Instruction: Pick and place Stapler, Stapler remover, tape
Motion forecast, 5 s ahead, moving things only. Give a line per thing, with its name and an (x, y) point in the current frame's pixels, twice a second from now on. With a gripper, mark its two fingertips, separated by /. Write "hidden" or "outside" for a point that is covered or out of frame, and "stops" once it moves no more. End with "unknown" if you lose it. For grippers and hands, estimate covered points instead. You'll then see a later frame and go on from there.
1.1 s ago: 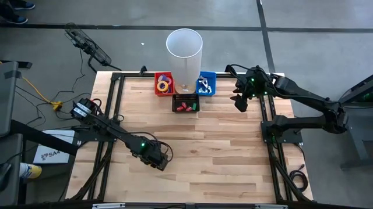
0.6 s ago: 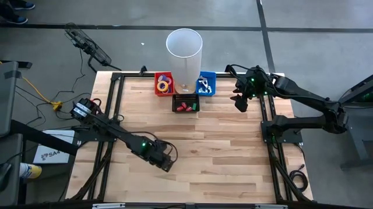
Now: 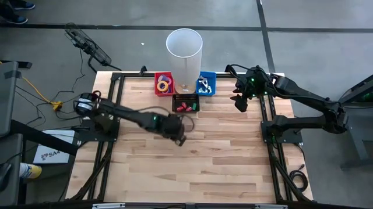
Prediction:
robot's left gripper: (176, 133)/(178, 135) (177, 111)/(178, 112) (177, 100)/(178, 102) (179, 100)/(179, 102) (179, 100)/(179, 105) (172, 99)/(172, 106) (157, 95)/(159, 103) (143, 89)/(147, 96) (142, 100)/(145, 105) (143, 100)/(146, 104) (146, 99)/(148, 102)
robot's right gripper: (230, 98)/(233, 93) (230, 98)/(233, 93) (231, 95)/(235, 90) (232, 92)/(236, 88) (232, 92)/(236, 88) (232, 93)/(236, 89) (232, 92)/(236, 88) (225, 96)/(228, 92) (215, 106)/(216, 102) (227, 103)/(227, 99) (230, 99)/(231, 94)

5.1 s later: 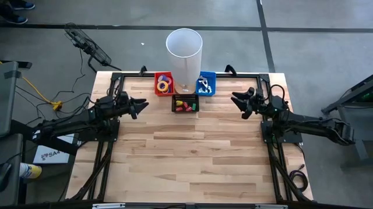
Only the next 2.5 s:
robot's left gripper: (146, 99)/(148, 102) (145, 98)/(147, 100) (144, 96)/(147, 99) (146, 97)/(148, 103) (148, 105)/(149, 111) (148, 105)/(149, 111)
robot's right gripper: (230, 97)/(231, 93) (231, 95)/(233, 91) (230, 100)/(231, 95) (227, 107)/(228, 102) stops

